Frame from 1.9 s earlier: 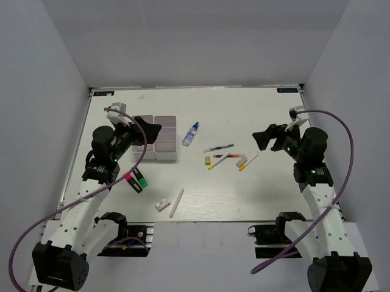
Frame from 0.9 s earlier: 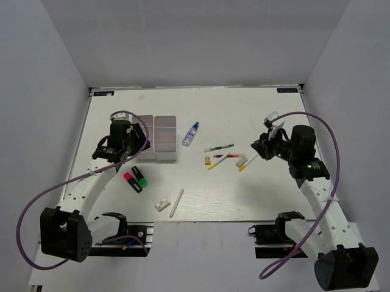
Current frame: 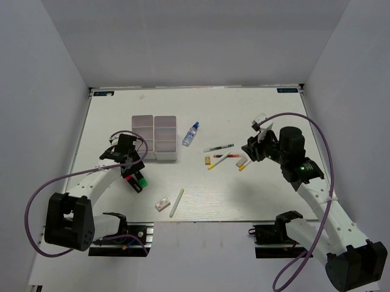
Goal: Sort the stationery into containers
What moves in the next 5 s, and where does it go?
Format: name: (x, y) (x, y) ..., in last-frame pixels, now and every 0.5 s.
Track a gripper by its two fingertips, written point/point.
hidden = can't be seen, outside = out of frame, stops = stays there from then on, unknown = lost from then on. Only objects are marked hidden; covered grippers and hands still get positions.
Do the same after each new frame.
green-capped black highlighter: (140, 177) (140, 177) (141, 174) (148, 155) (145, 120) (140, 112) (140, 115) hidden hidden (140, 124) (140, 124)
robot's left gripper: (130, 173)/(140, 168) (132, 178)/(141, 173) (136, 175)/(142, 173) (144, 152)/(149, 150) (142, 117)/(146, 114) (135, 111)/(139, 107) (134, 113)/(138, 110) (133, 115)/(139, 110) (129, 115)/(140, 106) (125, 156)/(134, 146) (125, 189)/(132, 182)
robot's right gripper: (242, 147)/(248, 142) (241, 146)/(247, 141) (241, 146)/(247, 140) (239, 147)/(245, 141) (240, 146)/(241, 145) (239, 146)/(240, 146) (239, 147)/(239, 146) (238, 146)/(240, 145) (236, 148)/(241, 143) stops

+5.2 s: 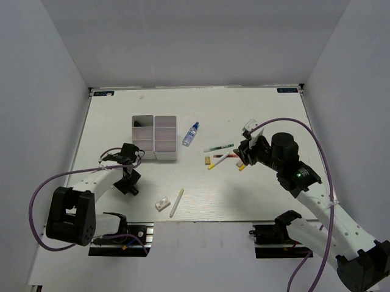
pink-capped black highlighter: (129, 186) (130, 184) (133, 171) (141, 142) (145, 115) (141, 112) (141, 115) (146, 123) hidden (146, 123) (146, 123)
robot's left gripper: (126, 191)/(134, 183) (124, 188)/(133, 178) (126, 183)/(130, 178) (140, 139)/(145, 135) (140, 112)/(145, 109) (137, 110)/(141, 107) (136, 113)/(142, 110) (133, 109)/(144, 105) (165, 128)/(173, 126) (157, 140)/(166, 143) (154, 139)/(164, 142)
robot's right gripper: (233, 150)/(240, 142) (233, 150)/(239, 143) (233, 150)/(239, 143) (232, 151)/(238, 144) (232, 152)/(238, 145) (232, 152)/(238, 145) (231, 151)/(238, 144) (231, 152)/(238, 144) (225, 162)/(226, 156) (222, 171)/(219, 160) (214, 164)/(211, 159)

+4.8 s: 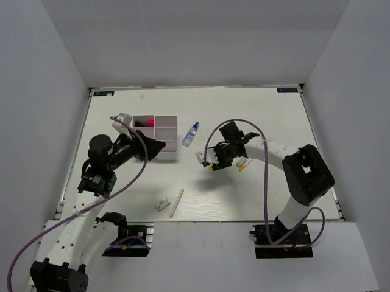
white marker with yellow cap: (219, 161) (218, 161) (215, 155) (193, 126) (170, 107) (163, 112) (161, 117) (165, 123) (168, 126) stops
robot's left gripper: (155, 140)/(165, 143) (154, 139)/(164, 142) (150, 139)/(161, 142) (148, 139)/(159, 141) (143, 138)/(155, 140) (143, 138)/(155, 140) (143, 138)/(155, 140) (144, 139)/(156, 140) (157, 145)/(162, 146) (176, 171)/(183, 173) (173, 188)/(183, 192)
robot's right gripper: (216, 166)/(213, 157) (215, 166)/(212, 161) (213, 166)/(213, 166) (186, 122)/(185, 121) (161, 103)/(161, 102) (155, 112)/(155, 111) (154, 116)/(154, 116) (156, 119)/(156, 114) (172, 111)/(173, 105) (221, 131)/(232, 122) (222, 136)/(233, 127)

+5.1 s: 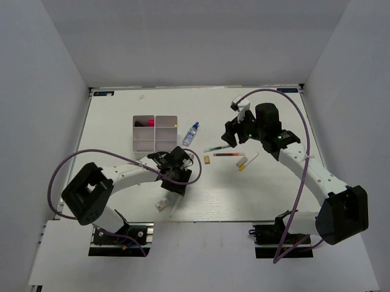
white marker with pale yellow tip: (177, 203) (177, 203) (179, 200) hidden hidden hidden hidden hidden hidden (163, 127) (163, 127)
robot's left gripper: (174, 191)/(184, 194) (177, 193)/(183, 196) (182, 193)/(184, 193) (192, 139)/(194, 140) (171, 104)/(172, 103) (160, 100)/(162, 99) (158, 105)/(170, 102) (169, 96)/(190, 98) (161, 129)/(181, 134) (160, 129)/(179, 136) (160, 131)/(179, 138)
robot's right gripper: (222, 137)/(232, 127) (223, 137)/(233, 128) (227, 137)/(238, 128) (236, 131)/(238, 130) (236, 132)/(237, 131) (235, 133)/(237, 131) (232, 136)/(239, 130) (237, 155)/(237, 149) (246, 169)/(244, 164) (248, 165)/(246, 161) (248, 161)/(246, 156)

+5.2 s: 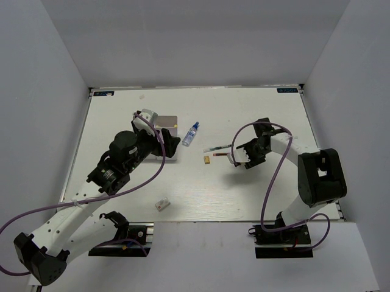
white marker with orange-yellow cap: (249, 162) (251, 156) (252, 156) hidden (236, 147) (201, 123) (172, 113) (165, 117) hidden hidden (172, 123)
robot's left gripper: (160, 131)/(179, 138) (160, 131)/(179, 138) (158, 130)/(178, 137) (157, 130)/(177, 137) (155, 130)/(175, 137) (139, 131)/(160, 135) (138, 129)/(160, 134) (144, 130)/(165, 137) (150, 132)/(171, 140) (164, 142)/(175, 147) (163, 179)/(180, 185)
robot's right gripper: (251, 162)/(246, 152) (251, 155)/(246, 146) (253, 158)/(248, 152) (248, 165)/(247, 163) (237, 165)/(237, 165) (195, 109)/(195, 109) (167, 109)/(167, 108) (161, 116)/(161, 116) (163, 121)/(162, 114) (187, 112)/(193, 98) (223, 134)/(228, 129)

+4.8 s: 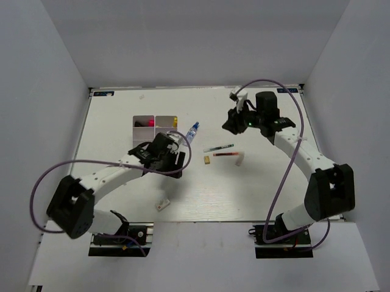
robot's left gripper: (167, 170)/(181, 174) (159, 185)/(178, 191) (156, 196)/(173, 203) (162, 201)/(167, 204) (184, 167)/(191, 169) (165, 122)/(172, 121) (138, 120)/(145, 117) (137, 125)/(143, 122) (134, 130)/(147, 123) (136, 124)/(156, 117) (135, 137)/(156, 136)
robot's right gripper: (222, 125)/(226, 121) (227, 131)/(232, 125) (231, 133)/(236, 128) (233, 135)/(237, 129) (233, 137)/(239, 128) (237, 134)/(237, 134) (237, 134)/(237, 134) (237, 134)/(238, 134) (236, 136)/(239, 132) (231, 142)/(235, 135) (207, 154)/(212, 148)

